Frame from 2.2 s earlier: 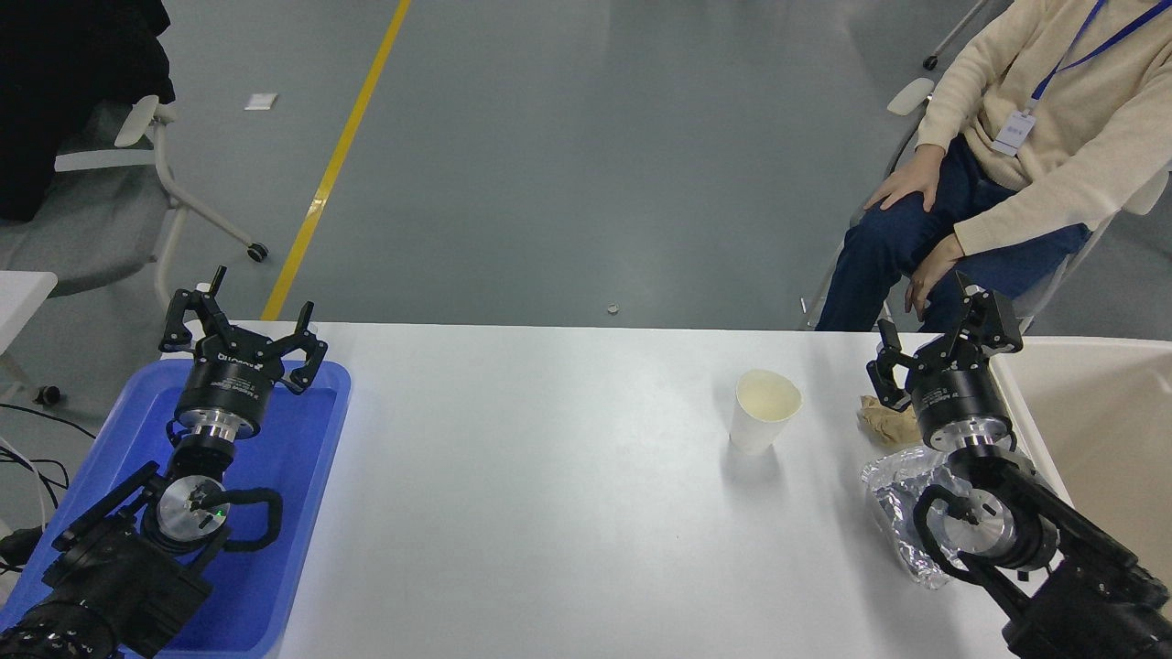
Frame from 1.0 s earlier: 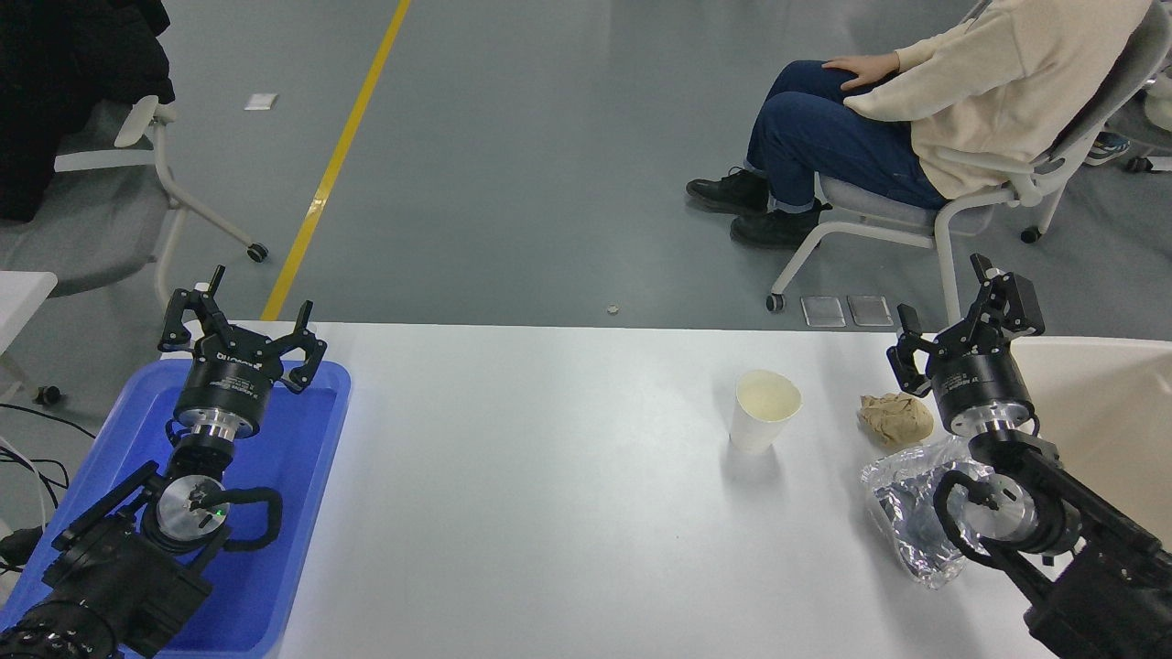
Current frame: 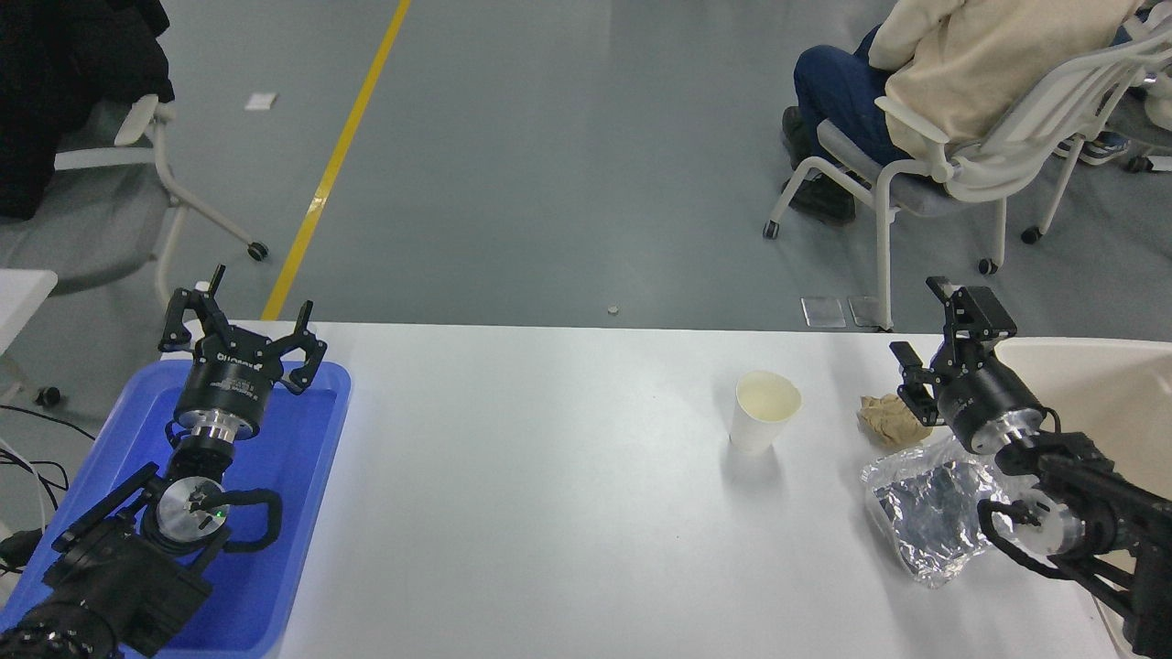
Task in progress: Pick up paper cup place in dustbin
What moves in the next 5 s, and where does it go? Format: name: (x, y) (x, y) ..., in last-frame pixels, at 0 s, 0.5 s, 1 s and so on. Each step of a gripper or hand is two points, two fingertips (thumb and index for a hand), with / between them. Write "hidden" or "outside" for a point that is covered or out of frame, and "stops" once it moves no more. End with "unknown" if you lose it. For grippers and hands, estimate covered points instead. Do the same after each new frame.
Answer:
robot's right gripper: (922, 285)/(895, 345) (910, 323)/(941, 373) (889, 354)/(947, 394) (888, 354)/(973, 365) (908, 275)/(1008, 258) (845, 286)/(937, 267) (799, 320)/(877, 307) (786, 388)/(859, 384) (778, 396)/(848, 394) (767, 392)/(814, 393) (787, 427)/(787, 427)

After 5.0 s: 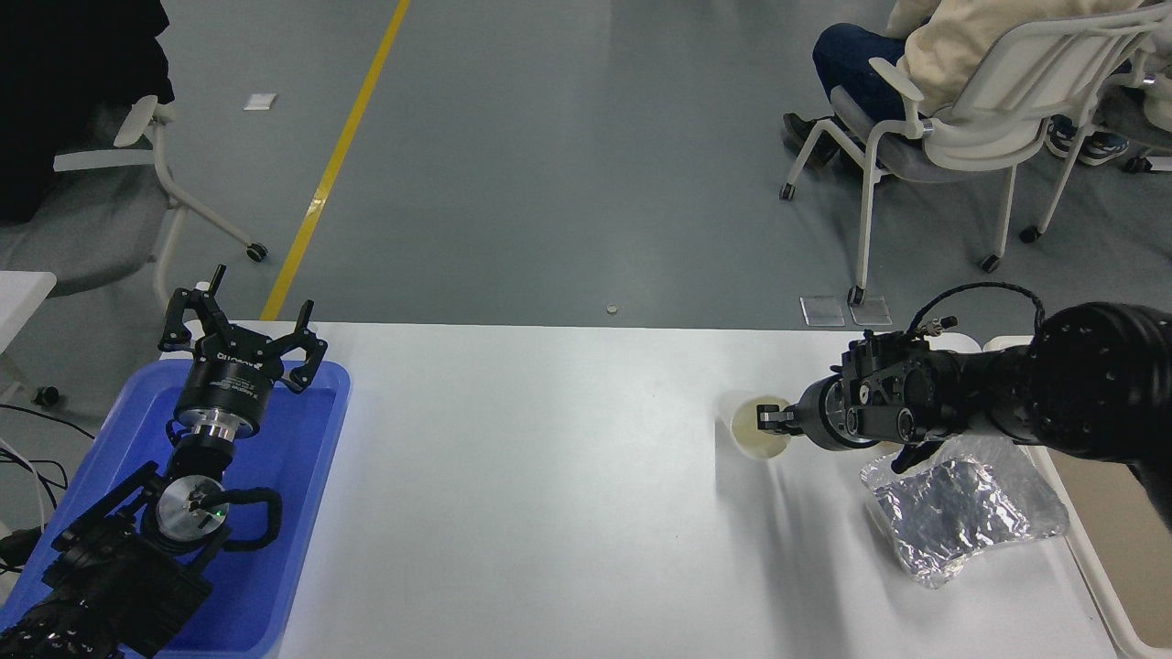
white paper cup: (760, 423) (769, 420) (814, 416) (863, 345) (924, 270) (1038, 267) (1165, 337) hidden hidden (1143, 496) hidden
human hand on the left: outside outside outside outside (816, 35)/(809, 25) (757, 46)/(747, 36) (707, 69)/(689, 61) (684, 88)/(661, 81) (676, 110)/(648, 103) (657, 134)/(627, 126) (647, 151)/(621, 138)
human hand on the right: outside outside (824, 24)/(815, 37) (788, 33)/(779, 45) (744, 46)/(734, 57) (707, 71)/(694, 80) (686, 108)/(673, 122) (690, 134)/(678, 150) (694, 150)/(681, 165) (701, 175)/(686, 192) (731, 191)/(712, 211)
robot's right gripper: (787, 427)/(787, 427) (803, 429)/(803, 429) (849, 426)/(849, 426) (919, 344)/(919, 344) (966, 262)/(966, 262) (1091, 258)/(1091, 258) outside outside outside outside (1170, 441)/outside

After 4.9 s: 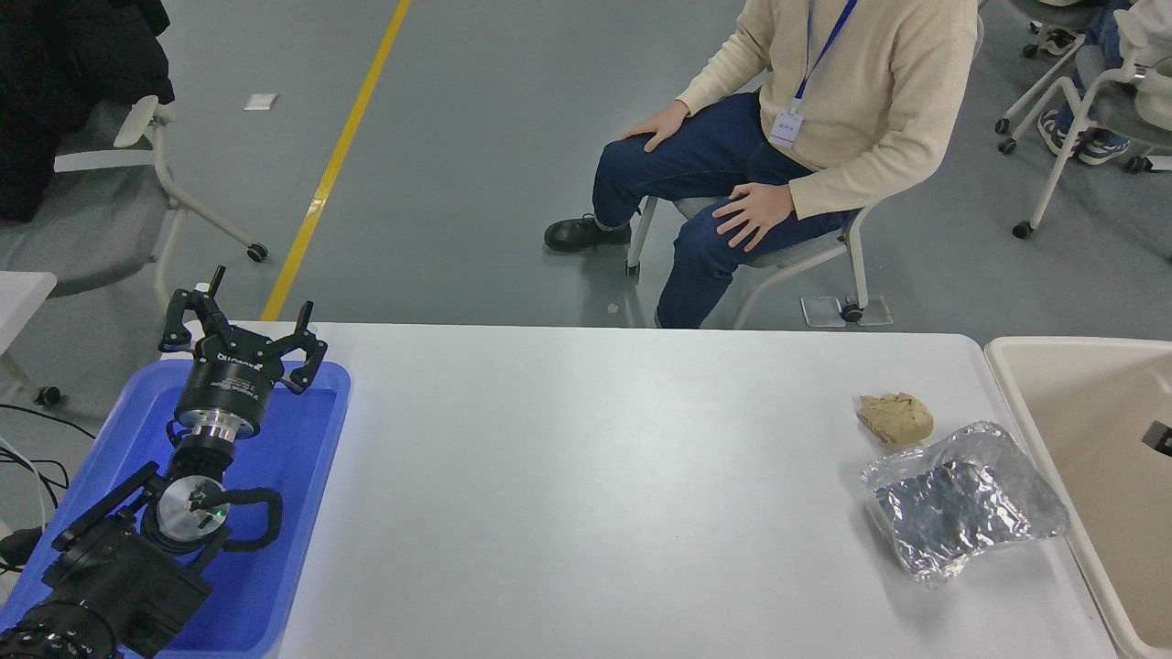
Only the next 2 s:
human hand on the left: (646, 150)/(621, 137) (637, 150)/(604, 137) (618, 149)/(586, 134) (619, 160)/(589, 148) (634, 177)/(605, 174)
human hand on the right: (732, 192)/(712, 212) (688, 179)/(675, 196) (650, 175)/(639, 191) (652, 181)/(640, 198) (667, 187)/(654, 205)
robot's right gripper: outside (1119, 440)/outside (1044, 430)/(1142, 454) (964, 381)/(1067, 381) (915, 361)/(1018, 344)

